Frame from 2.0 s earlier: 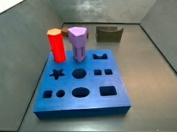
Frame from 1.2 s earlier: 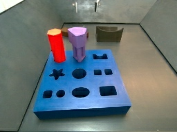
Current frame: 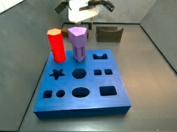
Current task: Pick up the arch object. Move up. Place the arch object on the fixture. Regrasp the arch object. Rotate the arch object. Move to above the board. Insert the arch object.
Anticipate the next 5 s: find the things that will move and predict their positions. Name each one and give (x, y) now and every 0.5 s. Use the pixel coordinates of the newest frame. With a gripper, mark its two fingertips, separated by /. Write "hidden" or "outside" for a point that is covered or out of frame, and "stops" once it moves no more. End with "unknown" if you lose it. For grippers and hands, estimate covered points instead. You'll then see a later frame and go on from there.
brown arch block: (74, 33) (74, 33) (74, 33) (74, 32) (74, 29) (74, 22) (74, 15) (73, 6) (76, 1) (86, 2) (97, 3)
gripper: (90, 31)/(82, 35) (85, 36)/(80, 39) (84, 36)/(80, 38) (84, 35)/(80, 37) (84, 32)/(80, 35) (84, 25)/(80, 27) (84, 18)/(80, 20) (84, 8)/(80, 10) (87, 3)/(82, 4) (96, 5)/(89, 6) (103, 6)/(95, 7)

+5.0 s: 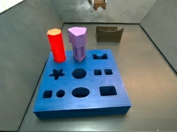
brown arch block: (97, 3) (105, 3) (112, 4) (111, 6) (111, 11) (110, 20) (110, 28) stops
gripper: (103, 6)/(95, 7) (112, 6)/(103, 7) (119, 7)/(110, 7) (119, 6)/(109, 6) (119, 6)/(110, 5) (116, 20)/(108, 20) (120, 28)/(102, 27) (124, 14)/(104, 13) outside outside outside

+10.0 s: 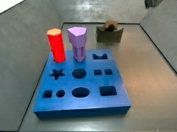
brown arch block: (110, 28) (110, 28) (110, 28) (109, 26) (106, 14) (102, 4) (95, 0) (91, 0) hidden hidden (81, 0)
gripper: outside (120, 9)/(101, 8) (120, 22)/(102, 22) (115, 27)/(107, 27) (110, 16)/(102, 16) (106, 2)/(98, 2) outside outside outside outside outside

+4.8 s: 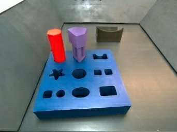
brown arch block: (79, 0) (83, 0) (83, 2) (81, 4) (79, 5) (78, 5) (78, 5) (78, 5) (78, 5) (78, 5) (78, 8)

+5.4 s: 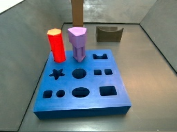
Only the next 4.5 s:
brown arch block: (77, 13) (78, 17) (78, 21) stops
gripper: (74, 4)/(83, 4) (75, 16)/(83, 16) (70, 17)/(88, 17) (69, 5)/(88, 4) (69, 2)/(88, 0) (69, 3)/outside (72, 3)/outside (75, 4)/outside (78, 4)/outside (82, 4)/outside

